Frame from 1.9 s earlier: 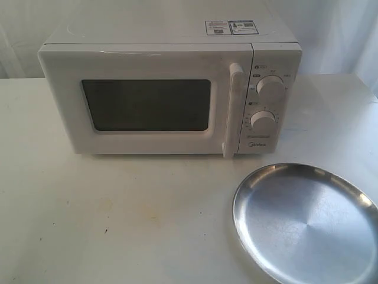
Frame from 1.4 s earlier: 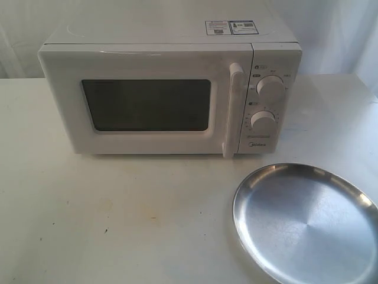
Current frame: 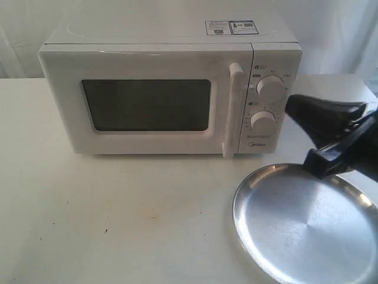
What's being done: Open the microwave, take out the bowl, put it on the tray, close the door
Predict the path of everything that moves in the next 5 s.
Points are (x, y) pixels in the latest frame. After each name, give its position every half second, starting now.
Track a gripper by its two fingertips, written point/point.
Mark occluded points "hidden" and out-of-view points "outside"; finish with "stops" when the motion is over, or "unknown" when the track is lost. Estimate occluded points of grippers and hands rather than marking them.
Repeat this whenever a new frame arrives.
white microwave door: (150, 99) (150, 99) (150, 99) (150, 99) (150, 99) (150, 99) (150, 101) (147, 112) (146, 117) stops
robot's right gripper: (263, 120)/(263, 120) (244, 144)/(245, 142) (207, 151)/(222, 131) (198, 137)/(211, 118) (194, 135)/(200, 125) (193, 140)/(198, 130) (194, 143)/(198, 134) (176, 194)/(176, 185) (176, 191)/(176, 182) (179, 201)/(179, 176) (214, 205)/(212, 183)

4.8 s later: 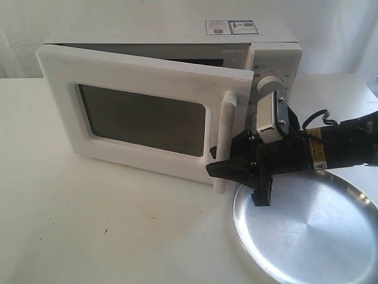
white microwave door: (148, 116) (146, 123) (146, 123) (143, 127) (126, 147) (115, 156) (80, 170) (50, 172) (42, 173) stops
cream bowl: hidden hidden hidden hidden (152, 100) (152, 100) (152, 100) (152, 100) (152, 100) (152, 100) (156, 90)
robot's right gripper: (191, 195)/(192, 174) (222, 206)/(220, 187) (249, 125)/(249, 125) (207, 148)/(207, 148) (193, 188)/(193, 188) (135, 199)/(135, 199) (130, 208)/(130, 208) (131, 140)/(134, 135) (103, 152)/(113, 118) (103, 148)/(109, 116) (112, 133)/(112, 130)

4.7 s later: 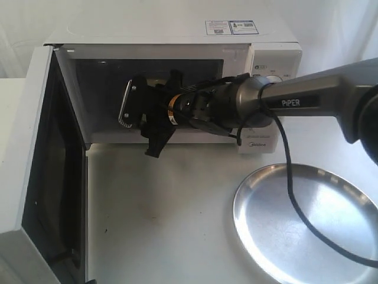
cream bowl: (152, 100) (159, 83) (213, 115) (279, 160) (317, 195) (308, 209) (302, 214) stops
robot's right gripper: (102, 145)/(107, 115) (100, 127)/(100, 125) (155, 173)/(157, 170) (265, 214)/(267, 211) (275, 242)/(277, 240) (269, 240)/(271, 238) (251, 252)/(269, 231) (193, 216)/(210, 193) outside outside outside

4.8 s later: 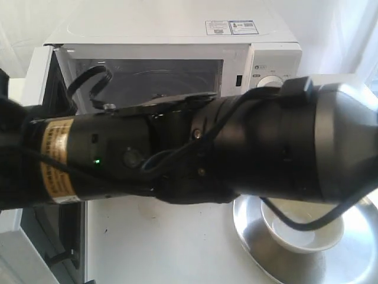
white microwave door: (44, 173) (44, 173) (60, 164) (99, 142) (139, 119) (147, 112) (148, 108) (149, 105) (150, 102) stops
robot's right gripper: outside outside outside (124, 93)/(124, 93) (122, 78)/(122, 78) (164, 128)/(164, 128) (135, 92)/(135, 92) (135, 90)/(135, 90) (144, 94)/(144, 94) (156, 88)/(156, 88) (65, 44)/(65, 44)

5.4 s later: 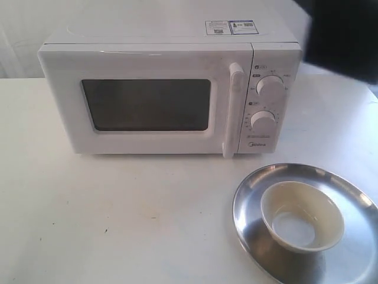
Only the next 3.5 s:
robot's right gripper: outside (364, 112)/(364, 112) outside outside outside outside outside outside

